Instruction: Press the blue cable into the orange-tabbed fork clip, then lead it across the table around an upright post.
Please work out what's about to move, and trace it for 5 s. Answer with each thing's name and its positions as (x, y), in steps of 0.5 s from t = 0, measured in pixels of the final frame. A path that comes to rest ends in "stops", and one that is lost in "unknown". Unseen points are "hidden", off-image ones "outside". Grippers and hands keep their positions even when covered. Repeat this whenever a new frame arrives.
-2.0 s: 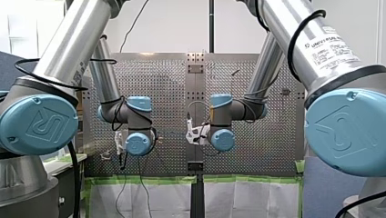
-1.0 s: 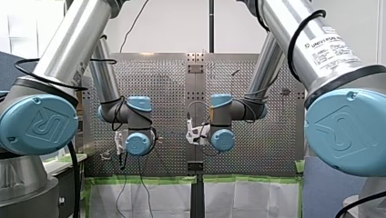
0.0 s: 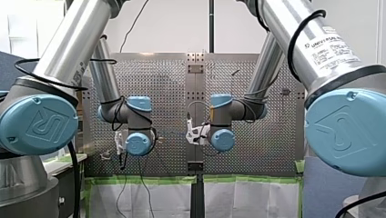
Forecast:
robot's left gripper: (152, 133) (152, 133) (152, 133) (152, 133) (152, 133) (152, 133) (151, 133) (154, 128) (152, 131) (154, 125) (147, 127)
robot's right gripper: (207, 128) (207, 128) (207, 128) (207, 128) (207, 128) (209, 132) (210, 139) (210, 140) (210, 140) (203, 125) (201, 120)

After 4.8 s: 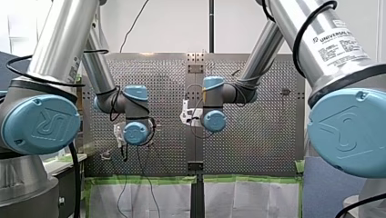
blue cable: (139, 163) (135, 167) (133, 173) (130, 178) (128, 182) (129, 181) (129, 180) (129, 179) (132, 177) stops
robot's left gripper: (150, 123) (144, 132) (136, 139) (134, 143) (136, 157) (138, 154) (137, 152) (137, 151) (138, 149) stops
robot's right gripper: (202, 115) (199, 127) (192, 137) (190, 154) (191, 155) (194, 152) (198, 151) (200, 150) (200, 148) (204, 148) (204, 148)

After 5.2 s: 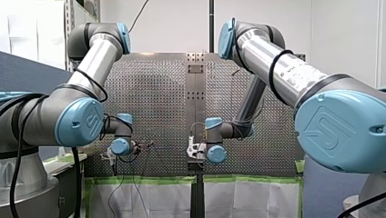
blue cable: (133, 174) (133, 173) (131, 172) (131, 170) (143, 169) stops
robot's left gripper: (137, 148) (138, 146) (137, 145) (137, 144) (134, 144) (137, 146) (133, 150) (132, 157) (131, 157) (131, 146) (136, 136)
robot's right gripper: (205, 148) (207, 145) (210, 143) (214, 140) (221, 139) (221, 139) stops

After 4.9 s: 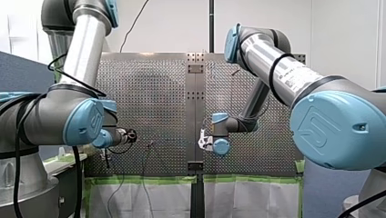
robot's left gripper: (135, 135) (136, 141) (139, 142) (142, 146) (143, 147) (143, 150) (144, 150) (150, 152) (156, 148) (158, 144) (158, 141)

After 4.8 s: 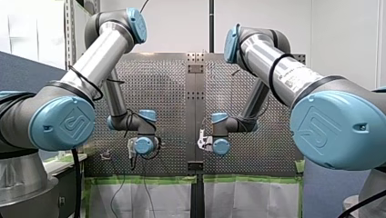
blue cable: (144, 169) (143, 170) (141, 171) (143, 171) (144, 170) (144, 170) (144, 170) (145, 169) (146, 162) (147, 153) (150, 143)
robot's left gripper: (158, 142) (160, 140) (163, 149) (163, 143) (165, 142) (165, 140) (162, 141) (160, 141) (165, 130) (169, 115) (170, 96)
robot's right gripper: (217, 141) (217, 141) (217, 142) (217, 142) (217, 142) (217, 142) (217, 143) (216, 141) (218, 129) (216, 112) (214, 92)

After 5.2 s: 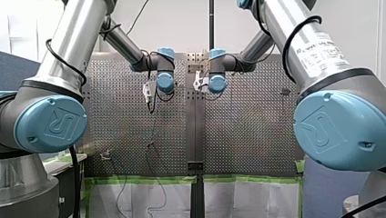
blue cable: (151, 139) (154, 133) (156, 128) (156, 124) (158, 121) (164, 119) (170, 119) (174, 119) (176, 118) (178, 120) (179, 122)
robot's left gripper: (169, 89) (170, 81) (172, 75) (178, 65) (184, 57) (189, 52) (196, 55) (201, 51) (204, 50) (211, 56) (217, 63)
robot's right gripper: (214, 86) (213, 77) (215, 65) (220, 57) (227, 55) (235, 53) (242, 52) (249, 52) (256, 52) (265, 52) (266, 56)

